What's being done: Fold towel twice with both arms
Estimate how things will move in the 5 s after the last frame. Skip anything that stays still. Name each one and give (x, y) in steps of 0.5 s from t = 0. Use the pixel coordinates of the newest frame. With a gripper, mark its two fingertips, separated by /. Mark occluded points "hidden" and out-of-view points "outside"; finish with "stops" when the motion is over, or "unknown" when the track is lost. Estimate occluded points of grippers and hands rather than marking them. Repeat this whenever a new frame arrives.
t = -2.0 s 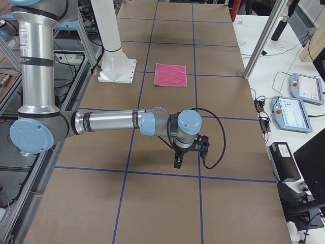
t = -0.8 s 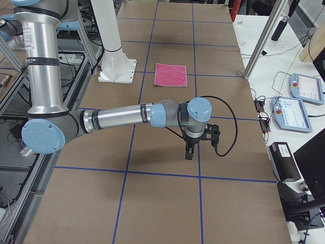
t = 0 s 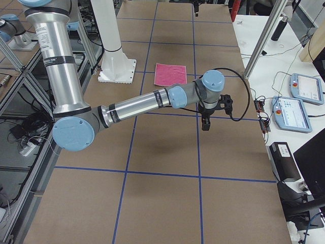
robot's left gripper: (195, 10)/(196, 14) (184, 32)/(187, 34) (168, 48)/(172, 49) (158, 58)/(162, 60) (157, 61)/(161, 63) (155, 63)/(159, 65) stops
robot's right gripper: (202, 114)/(204, 129) (200, 99)/(200, 113) (190, 86)/(188, 100) (186, 83)/(184, 97) (185, 83)/(184, 96) (185, 83)/(184, 97) (185, 83)/(184, 97) (182, 81)/(180, 95) (173, 73)/(171, 85) (165, 72)/(162, 83) (160, 74)/(157, 84)

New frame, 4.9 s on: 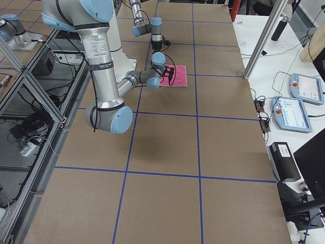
pink and grey towel: (171, 75) (171, 75) (171, 75) (171, 75) (171, 75) (172, 75) (173, 75) (175, 75) (177, 74) stops
robot's left gripper: (157, 65)/(157, 65) (157, 65)/(157, 65) (157, 65)/(157, 65) (157, 64)/(157, 64) (157, 64)/(157, 64) (157, 64)/(157, 64) (159, 62)/(159, 62) (166, 60)/(166, 60) (172, 61)/(172, 61) (176, 61)/(176, 61) (177, 62)/(177, 62)
robot's right gripper: (160, 74)/(157, 84) (159, 76)/(156, 85) (157, 76)/(155, 85) (157, 77)/(155, 85) (157, 79)/(156, 85) (157, 81)/(157, 81) (160, 77)/(160, 77) (167, 75)/(167, 75) (172, 76)/(172, 77) (176, 78)/(176, 78) (179, 80)/(178, 80)

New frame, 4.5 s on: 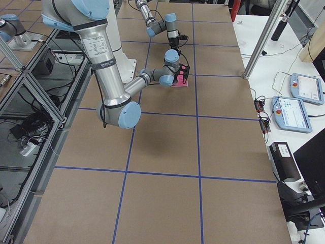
robot's left gripper: (176, 61)/(176, 61) (177, 62)/(177, 62) (178, 62)/(178, 62) (178, 61)/(179, 61) (179, 63)/(179, 63) (180, 63)/(181, 63) (180, 62)/(183, 63) (182, 57)/(189, 58) (187, 49)/(195, 49) stops
robot's right gripper: (176, 78)/(176, 78) (179, 80)/(179, 80) (181, 80)/(181, 80) (182, 80)/(182, 80) (183, 80)/(183, 80) (183, 78)/(183, 80) (186, 74)/(183, 83) (186, 73)/(182, 83) (184, 76)/(179, 86) (180, 76)/(175, 86) (177, 78)/(172, 87)

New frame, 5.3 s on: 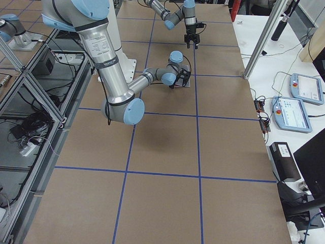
pink and grey towel: (181, 76) (178, 75) (176, 73) (173, 72) (169, 69) (168, 67) (167, 67) stops
robot's left gripper: (188, 48)/(195, 48) (189, 47)/(196, 48) (190, 46)/(198, 46) (191, 45)/(199, 45) (192, 43)/(199, 44) (193, 41)/(199, 42) (193, 41)/(199, 42) (192, 42)/(199, 43) (185, 47)/(192, 48) (173, 55)/(181, 56) (167, 60)/(174, 62)
robot's right gripper: (176, 80)/(172, 87) (174, 82)/(174, 84) (171, 76)/(170, 77) (161, 65)/(161, 65) (158, 57)/(158, 58) (159, 54)/(159, 54) (160, 51)/(158, 55) (165, 46)/(161, 55) (179, 54)/(174, 64) (187, 63)/(183, 74) (189, 64)/(185, 76)

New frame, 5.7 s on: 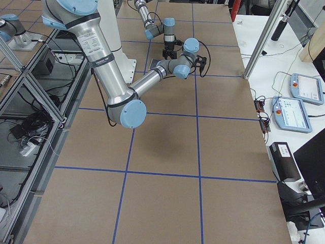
robot's left gripper: (166, 62)/(172, 64) (167, 62)/(173, 64) (168, 60)/(175, 62) (168, 56)/(174, 58) (162, 54)/(167, 56) (154, 56)/(159, 58) (152, 58)/(156, 60) (153, 60)/(155, 61) (154, 60)/(154, 60) (154, 61)/(154, 61) (162, 59)/(162, 59)

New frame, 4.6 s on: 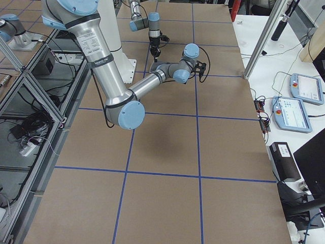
pink and grey towel: (166, 68) (168, 68) (170, 68) (173, 68) (174, 68) stops
robot's left gripper: (155, 61)/(155, 61) (165, 58)/(165, 58) (170, 58)/(170, 58) (176, 59)/(176, 59) (180, 60)/(181, 60) (184, 60)/(184, 60) (187, 62)/(187, 62) (185, 63)/(191, 62) (184, 63)/(193, 61) (187, 66)/(197, 64) (192, 64)/(201, 62)

